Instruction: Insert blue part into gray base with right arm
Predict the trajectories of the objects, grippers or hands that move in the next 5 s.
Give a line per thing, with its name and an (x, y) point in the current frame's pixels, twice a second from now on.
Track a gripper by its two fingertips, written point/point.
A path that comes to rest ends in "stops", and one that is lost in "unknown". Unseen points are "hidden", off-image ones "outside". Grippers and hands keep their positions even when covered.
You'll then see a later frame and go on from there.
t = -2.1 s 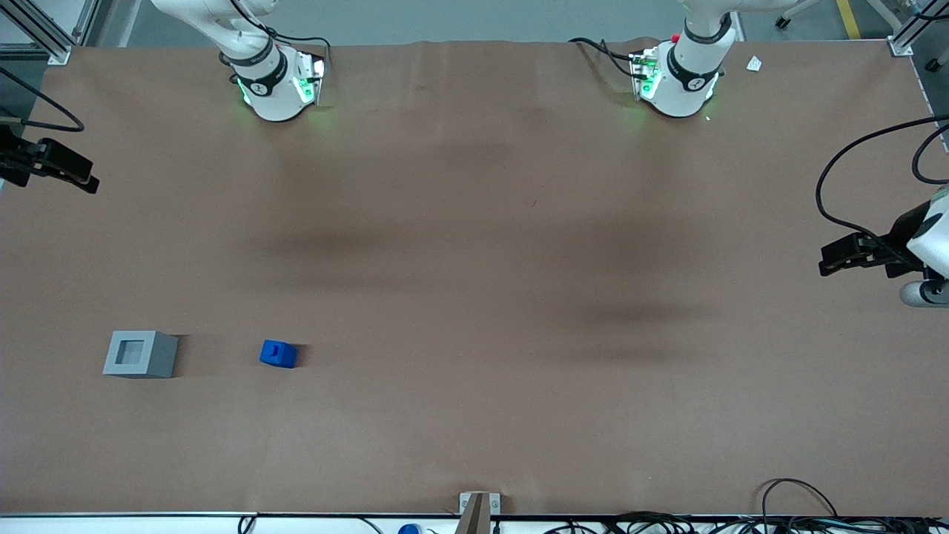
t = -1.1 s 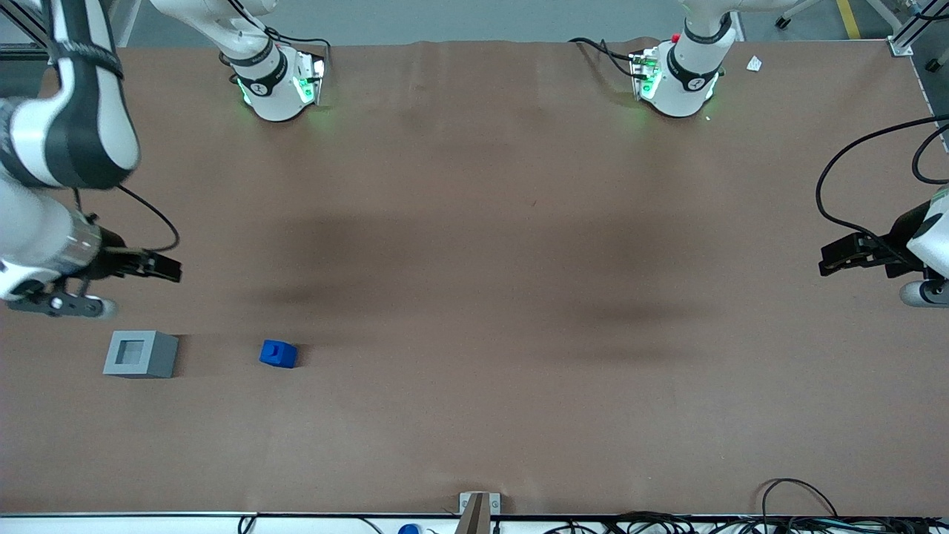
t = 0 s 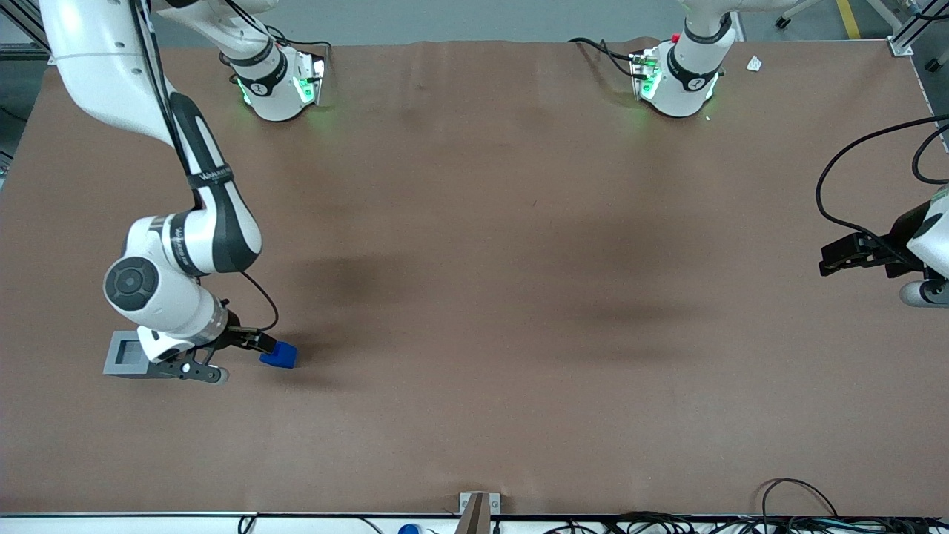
blue part: (279, 353) (279, 353) (279, 353) (279, 353) (279, 353) (280, 354) (250, 350) (163, 344) (113, 334) (114, 342) (111, 347)
gripper: (228, 342)/(269, 350) (248, 344)/(284, 355) (262, 343)/(302, 350) (256, 345)/(296, 350) (256, 348)/(291, 353) (265, 352)/(286, 356) (246, 349)/(268, 351) (136, 345)/(160, 344) (93, 336)/(118, 336) (95, 343)/(119, 344) (92, 348)/(117, 349)

